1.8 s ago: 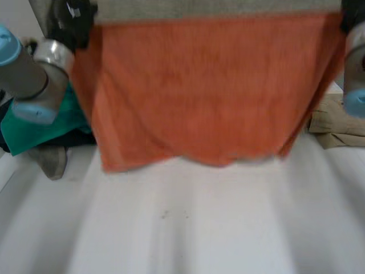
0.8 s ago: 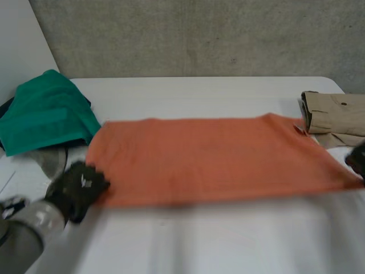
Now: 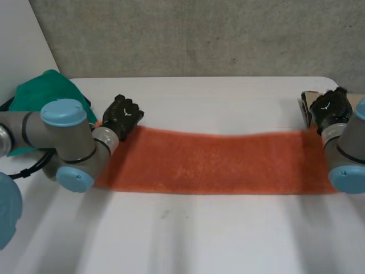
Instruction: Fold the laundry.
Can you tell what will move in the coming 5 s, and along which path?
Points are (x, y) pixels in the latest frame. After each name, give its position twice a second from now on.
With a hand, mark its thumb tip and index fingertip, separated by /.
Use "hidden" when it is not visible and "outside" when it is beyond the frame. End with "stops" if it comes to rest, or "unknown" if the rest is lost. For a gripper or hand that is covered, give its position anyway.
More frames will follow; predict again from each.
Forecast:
orange towel: (217, 162) (219, 164) (220, 164) (220, 164) (212, 166) (205, 168) (197, 170) (198, 170) (198, 170) (199, 171) (201, 176)
left robot hand: (133, 127)/(142, 114) (126, 149)/(146, 113) (123, 161)/(147, 111) (124, 159)/(146, 106) (120, 157)/(141, 102) (115, 154)/(136, 98) (110, 152)/(131, 95) (118, 152)/(135, 98) (125, 152)/(139, 101) (134, 157)/(146, 108) (150, 182)/(160, 131)
right robot hand: (317, 124)/(311, 109) (339, 162)/(329, 138) (349, 183)/(336, 152) (346, 182)/(330, 147) (286, 175)/(270, 143) (225, 167)/(210, 140) (165, 160)/(150, 136) (201, 170)/(186, 145) (236, 181)/(222, 155) (262, 190)/(248, 162) (249, 196)/(235, 161)

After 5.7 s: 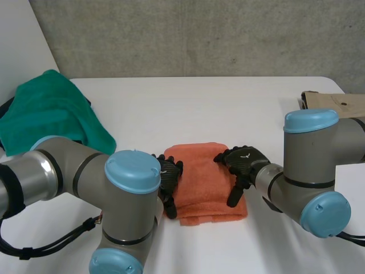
orange towel: (202, 184) (201, 183) (200, 182) (241, 95) (343, 93) (344, 106) stops
green towel: (52, 119) (52, 119) (52, 119) (52, 119) (52, 119) (52, 119) (52, 119) (66, 100) (200, 134) (205, 180) (205, 180)
left robot hand: (172, 216)/(180, 164) (199, 141)/(233, 79) (204, 148)/(241, 87) (199, 127)/(237, 62) (204, 127)/(243, 60) (183, 123)/(217, 58) (89, 97)/(102, 41) (69, 80)/(74, 51) (191, 106)/(200, 83) (165, 116)/(183, 59) (124, 162)/(139, 133)
right robot hand: (231, 204)/(216, 160) (224, 220)/(197, 168) (219, 212)/(201, 168) (254, 103)/(248, 74) outside outside (257, 146)/(230, 92) (263, 173)/(237, 121) (290, 166)/(273, 111) (286, 171)/(266, 113) (198, 203)/(177, 160)

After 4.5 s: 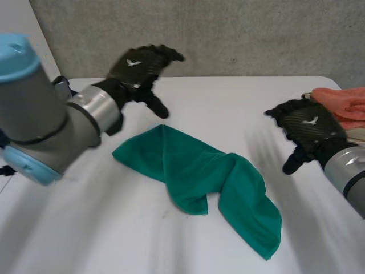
green towel: (205, 180) (205, 180) (205, 129) (205, 78) (205, 59) (208, 127) (212, 125) (212, 105) (211, 67) (212, 72) (213, 140)
left robot hand: (165, 116)/(183, 59) (124, 162)/(139, 133) (113, 112)/(124, 90) (102, 63)/(110, 47) (101, 53)/(108, 40) (126, 138)/(136, 118) (118, 127)/(129, 104) (104, 92)/(112, 72) (89, 39)/(96, 27) (84, 49)/(91, 41) (95, 154)/(104, 143)
right robot hand: (286, 171)/(266, 113) (198, 203)/(177, 160) outside outside outside (284, 152)/(273, 128) (297, 166)/(288, 136) (307, 143)/(301, 127) outside outside outside

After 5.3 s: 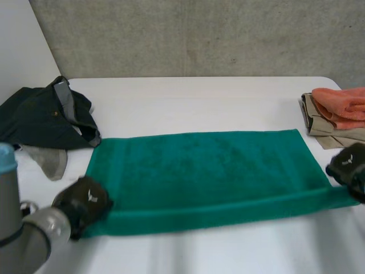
green towel: (214, 182) (208, 159) (208, 158) (210, 159) (215, 161) (184, 168) (182, 173) (181, 177) (182, 177) (179, 178) (176, 173)
left robot hand: (102, 217)/(111, 204) (122, 131)/(130, 118) (122, 150)/(139, 113) (125, 162)/(145, 118) (117, 152)/(136, 102) (113, 162)/(133, 111) (116, 157)/(134, 103) (128, 161)/(142, 108) (169, 191)/(178, 142) (187, 162)/(221, 103) (189, 162)/(226, 105)
right robot hand: (346, 186)/(328, 170) (301, 128)/(292, 113) (309, 168)/(294, 138) (327, 170)/(315, 147) (238, 139)/(221, 121) (165, 160)/(154, 142) (167, 171)/(152, 149) (175, 183)/(158, 154) (204, 198)/(186, 154) (202, 214)/(177, 168) (195, 197)/(175, 160)

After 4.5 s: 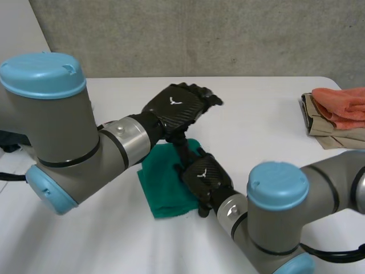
orange towel: (344, 106) (344, 106) (344, 106) (344, 106) (345, 109) (346, 115) stops
green towel: (179, 178) (176, 173) (172, 167) (218, 111) (313, 60) (349, 98) stops
dark navy shorts: (49, 118) (49, 118) (49, 118) (49, 118) (49, 118) (49, 118) (49, 118) (61, 119) (119, 125) (149, 137) (154, 143)
left robot hand: (187, 162)/(221, 103) (189, 162)/(226, 105) (188, 160)/(225, 104) (183, 149)/(220, 88) (185, 138)/(224, 75) (193, 131)/(233, 58) (170, 105)/(206, 25) (69, 117)/(78, 86) (166, 133)/(171, 108) (151, 124)/(170, 82) (105, 133)/(122, 100)
right robot hand: (202, 214)/(177, 168) (195, 197)/(175, 160) (190, 184)/(173, 154) (236, 123)/(225, 96) (308, 40)/(302, 11) outside outside (247, 164)/(222, 114) (271, 162)/(250, 109) (271, 158)/(252, 102) (234, 164)/(216, 125)

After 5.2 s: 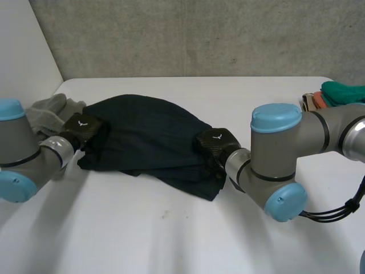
dark navy shorts: (154, 143) (188, 170) (197, 169) (206, 167) (198, 94) (182, 103) (184, 138) (182, 140) (181, 141) stops
left robot hand: (98, 145)/(107, 127) (106, 146)/(116, 126) (117, 142)/(127, 122) (128, 138)/(138, 118) (91, 46)/(104, 23) (80, 20)/(97, 0) (131, 63)/(136, 7) (125, 102)/(132, 58) (120, 141)/(128, 110) (104, 152)/(109, 110) (97, 176)/(109, 150)
right robot hand: (214, 169)/(197, 143) (254, 200)/(240, 183) (255, 166)/(243, 149) (257, 132)/(247, 116) (305, 23)/(292, 6) outside (241, 63)/(234, 4) (244, 122)/(234, 71) (246, 181)/(233, 137) (245, 186)/(234, 155) (239, 185)/(227, 156)

